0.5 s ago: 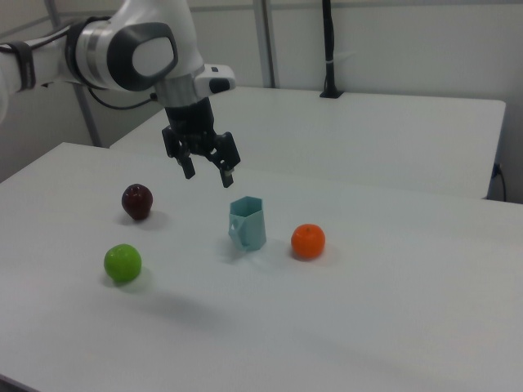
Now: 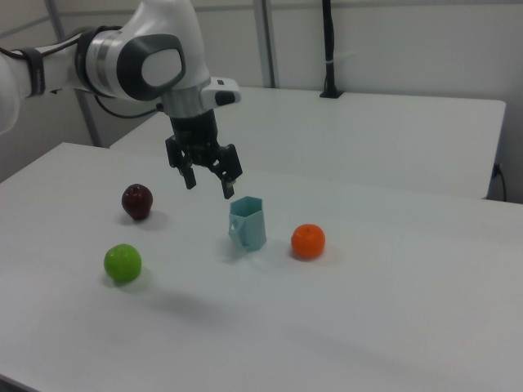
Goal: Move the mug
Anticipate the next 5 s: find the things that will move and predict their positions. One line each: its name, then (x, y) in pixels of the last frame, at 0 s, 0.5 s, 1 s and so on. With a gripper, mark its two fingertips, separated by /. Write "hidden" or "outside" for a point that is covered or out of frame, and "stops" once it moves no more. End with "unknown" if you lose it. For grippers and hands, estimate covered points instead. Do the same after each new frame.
light blue mug: (248, 224) (248, 224) (248, 224) (248, 224) (248, 224) (247, 222) (247, 217) (246, 212) (228, 232) (209, 253) (200, 263)
gripper: (231, 196)/(197, 189) (246, 212)/(211, 205) (260, 232)/(226, 226) (254, 239)/(221, 234) (249, 244)/(224, 239) (243, 243)/(227, 240) (240, 243)/(231, 241) (240, 234)/(231, 233) (222, 246)/(213, 243) (192, 280)/(182, 277) (192, 283)/(179, 279)

